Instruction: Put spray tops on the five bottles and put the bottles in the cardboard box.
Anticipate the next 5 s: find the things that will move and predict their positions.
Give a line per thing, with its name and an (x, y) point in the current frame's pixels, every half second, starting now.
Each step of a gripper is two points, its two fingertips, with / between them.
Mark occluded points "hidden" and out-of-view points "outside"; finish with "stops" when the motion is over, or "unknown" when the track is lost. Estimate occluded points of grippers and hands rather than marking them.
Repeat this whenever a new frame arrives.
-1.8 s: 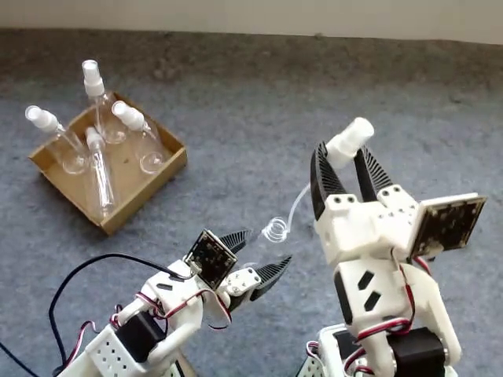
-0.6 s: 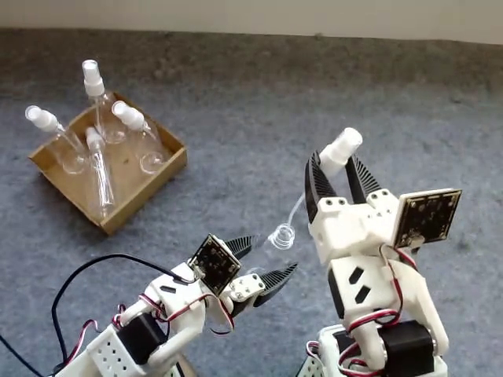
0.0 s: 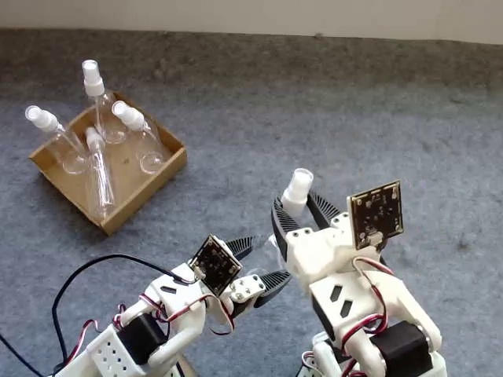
white spray top: (296, 195) (306, 206) (286, 218) (284, 219) (276, 213) (270, 206) (278, 215) (284, 211) (284, 209) (280, 205) (259, 186)
clear plastic bottle: (266, 258) (260, 251) (261, 251) (260, 250) (257, 245) (253, 238) (257, 245) (260, 244) (259, 243) (256, 240) (242, 220)
left gripper: (263, 236)/(298, 265) (255, 229)/(292, 256) (256, 229)/(292, 255) (256, 227)/(294, 253) (250, 221)/(289, 245) (243, 215)/(284, 237) (252, 221)/(291, 246) (255, 223)/(292, 249) (255, 223)/(292, 249) (251, 219)/(289, 244) (232, 199)/(276, 218)
right gripper: (277, 197)/(307, 192) (281, 206)/(317, 200) (271, 218)/(294, 203) (300, 196)/(312, 190) (312, 200)/(317, 199) (296, 224)/(300, 223) (268, 233)/(272, 231) (264, 215)/(268, 213) (268, 201)/(273, 199) (274, 192)/(279, 190) (281, 194)/(286, 192)

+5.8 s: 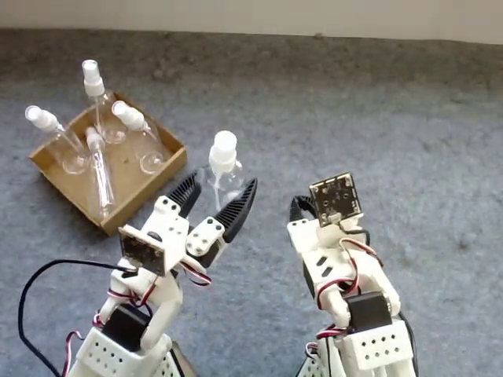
white spray top: (224, 155) (238, 116) (255, 92) (274, 93) (290, 103) (281, 130) (263, 139) (238, 116) (172, 116) (132, 146) (118, 145)
clear plastic bottle: (221, 189) (232, 158) (245, 138) (261, 137) (274, 145) (279, 153) (269, 153) (242, 139) (177, 143) (138, 172) (125, 172)
left gripper: (202, 168)/(256, 177) (215, 137)/(268, 148) (230, 116)/(281, 127) (248, 117)/(295, 127) (261, 124)/(309, 137) (261, 136)/(311, 149) (249, 135)/(299, 147) (226, 119)/(274, 128) (161, 127)/(212, 128) (115, 157)/(165, 151) (101, 159)/(148, 152)
right gripper: (293, 197)/(297, 196) (275, 199)/(279, 198) (262, 190)/(266, 189) (258, 175)/(263, 173) (259, 176)/(264, 174) (266, 177)/(271, 175) (270, 177)/(275, 175) (268, 181)/(272, 180) stops

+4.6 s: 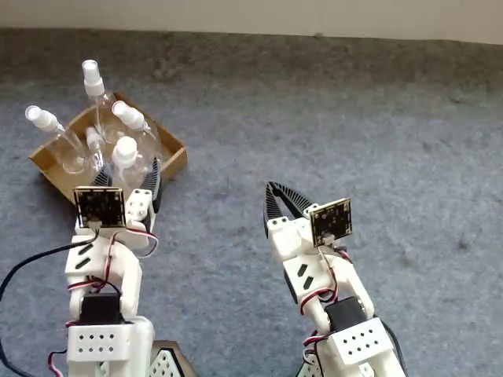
white spray top: (126, 153) (116, 144) (106, 134) (107, 137) (110, 143) (110, 143) (111, 144) (114, 145) (115, 146) (114, 140) (114, 137)
clear plastic bottle: (131, 178) (123, 171) (115, 163) (116, 166) (119, 172) (119, 172) (120, 172) (122, 173) stops
left gripper: (108, 163)/(156, 157) (99, 158)/(146, 151) (91, 152)/(135, 145) (91, 154)/(135, 147) (94, 158)/(138, 152) (95, 158)/(138, 152) (95, 159)/(139, 153) (98, 161)/(142, 154) (99, 162)/(143, 155) (99, 173)/(141, 168) (101, 180)/(138, 175)

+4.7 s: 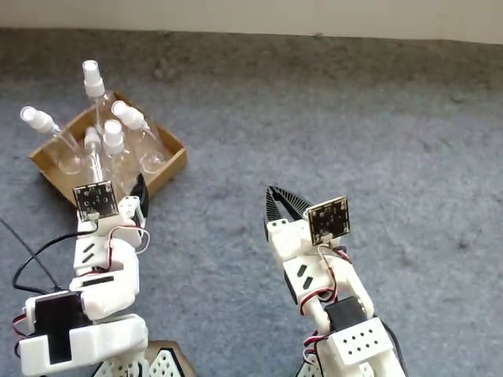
left gripper: (98, 179)/(141, 174) (103, 180)/(135, 176) (107, 181)/(130, 178) (112, 182)/(125, 181) (105, 209)/(118, 209) (105, 223)/(118, 225) (111, 229)/(124, 231) (116, 235)/(130, 238) (124, 240)/(137, 242) (132, 244)/(144, 246) (137, 253)/(148, 254)
right gripper: (268, 187)/(272, 186) (268, 187)/(272, 186) (268, 187)/(272, 186) (268, 187)/(272, 186) (268, 189)/(272, 188) (268, 190)/(272, 189) (268, 190)/(272, 189) (268, 190)/(272, 189) (268, 190)/(272, 190) (268, 191)/(272, 190) (287, 195)/(291, 194)

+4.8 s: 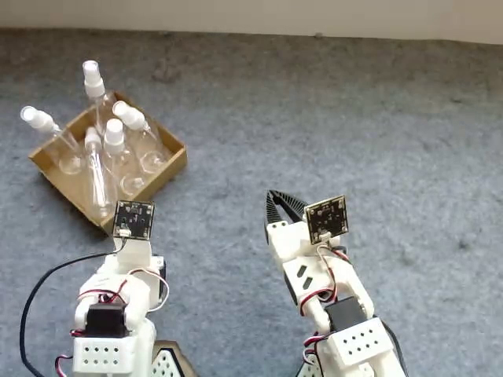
right gripper: (268, 191)/(272, 190) (316, 202)/(320, 201) (358, 213)/(362, 212) (387, 235)/(391, 235) (392, 259)/(397, 259) (375, 258)/(379, 257) (357, 256)/(361, 255) (345, 256)/(348, 255) (339, 257)/(343, 257) (334, 259)/(338, 258) (329, 261)/(333, 260)

